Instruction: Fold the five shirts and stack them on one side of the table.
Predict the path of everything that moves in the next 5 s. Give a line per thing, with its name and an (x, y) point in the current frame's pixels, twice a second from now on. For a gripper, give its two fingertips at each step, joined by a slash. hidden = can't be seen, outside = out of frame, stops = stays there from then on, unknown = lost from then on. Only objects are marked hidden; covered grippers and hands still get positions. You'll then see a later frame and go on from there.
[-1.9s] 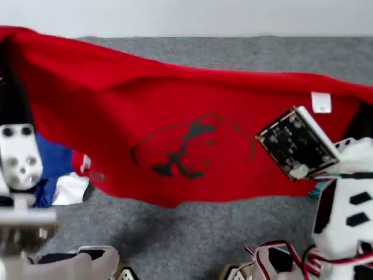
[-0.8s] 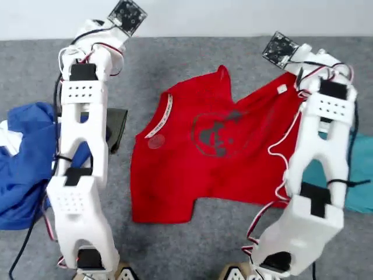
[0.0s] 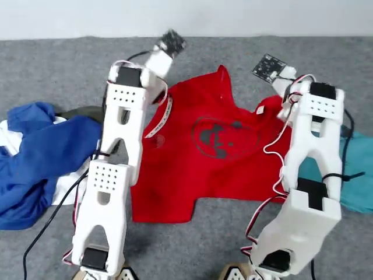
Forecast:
red t-shirt: (213, 150) (213, 152) (213, 152) (213, 152) (213, 151) (213, 151) (213, 149) (213, 145) (212, 142) (212, 125) (213, 108)
left gripper: (142, 98)/(154, 101) (136, 120)/(147, 121) (132, 164)/(145, 168) (130, 199)/(143, 205) (133, 199)/(142, 203) (136, 198)/(141, 201) (132, 193)/(136, 195) (125, 185)/(129, 187) (117, 177)/(121, 178) (106, 124)/(111, 126) (95, 70)/(101, 73)
right gripper: (286, 108)/(293, 107) (300, 129)/(311, 131) (299, 157)/(311, 160) (297, 179)/(310, 185) (297, 183)/(307, 188) (296, 187)/(305, 191) (288, 189)/(295, 192) (274, 190)/(280, 192) (261, 190)/(265, 192) (285, 155)/(291, 156) (310, 121)/(317, 121)

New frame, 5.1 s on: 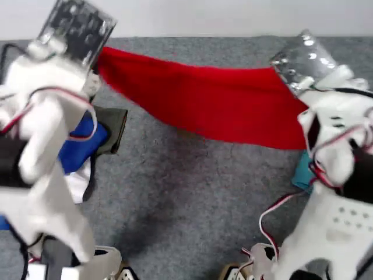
red t-shirt: (213, 105) (200, 132) (204, 135) (211, 123) (211, 122) (209, 132) (212, 145) (215, 156) (216, 158) stops
left gripper: (93, 60)/(99, 63) (50, 45)/(58, 56) (87, 36)/(94, 44) (128, 26)/(134, 30) (128, 32)/(135, 36) (125, 71)/(130, 74) (127, 125)/(132, 127) (127, 175)/(132, 176) (130, 197)/(134, 198) (133, 200)/(137, 202) (129, 191)/(143, 196)
right gripper: (315, 114)/(322, 114) (342, 109)/(355, 107) (332, 105)/(342, 102) (312, 83)/(318, 78) (295, 72)/(303, 66) (292, 91)/(300, 88) (297, 127)/(303, 127) (302, 159)/(307, 160) (307, 170)/(312, 171) (308, 174)/(315, 175) (305, 172)/(317, 175)

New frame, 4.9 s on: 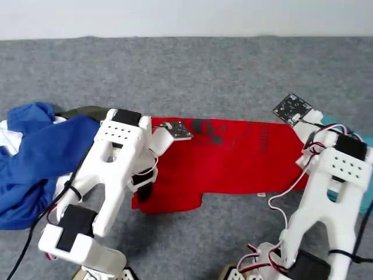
left gripper: (128, 195)/(142, 201) (134, 174)/(149, 177) outside outside outside outside outside outside outside outside outside
right gripper: (308, 174)/(319, 176) (295, 164)/(309, 168) (252, 175)/(264, 174) (208, 185)/(218, 180) (174, 196)/(182, 189) (173, 202)/(178, 196) (156, 195)/(162, 185) (149, 205)/(154, 197) (151, 212)/(156, 207) (143, 217)/(147, 213) (147, 204)/(151, 200)

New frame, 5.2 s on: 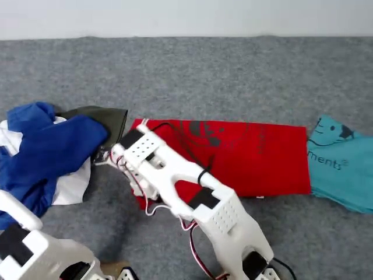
right gripper: (149, 199)/(153, 196) (163, 172)/(167, 169) (175, 153)/(180, 150) (178, 150)/(186, 144) (163, 175)/(173, 168) (156, 192)/(163, 186) (161, 176)/(171, 169) (153, 199)/(160, 194) (167, 181)/(173, 177) (182, 162)/(187, 159) (186, 149)/(194, 145)

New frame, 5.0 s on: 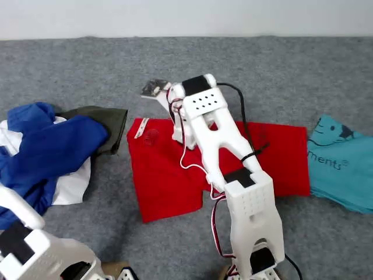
red t-shirt: (213, 163) (213, 163) (213, 163) (213, 163) (214, 163) (217, 159) (219, 156) stops
right gripper: (186, 149)/(194, 145) (163, 160)/(172, 153) (150, 174)/(160, 165) (152, 207)/(161, 194) (154, 217)/(159, 209) (157, 192)/(162, 188) (173, 164)/(178, 161) (181, 147)/(187, 144) (176, 141)/(187, 135) (189, 141)/(200, 137) (231, 134)/(245, 133)

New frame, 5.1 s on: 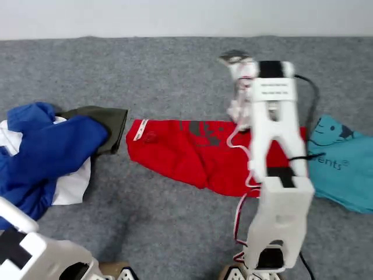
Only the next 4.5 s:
red t-shirt: (220, 156) (220, 156) (219, 156) (218, 156) (218, 156) (218, 156) (216, 156) (213, 155) (198, 153) (180, 150)
right gripper: (241, 132)/(255, 132) (266, 139)/(283, 142) (280, 146)/(297, 149) (279, 150)/(290, 152) (279, 150)/(289, 152) (279, 151)/(286, 153) (274, 149)/(280, 151) (269, 147)/(274, 149) (226, 140)/(231, 140) (175, 131)/(180, 129)

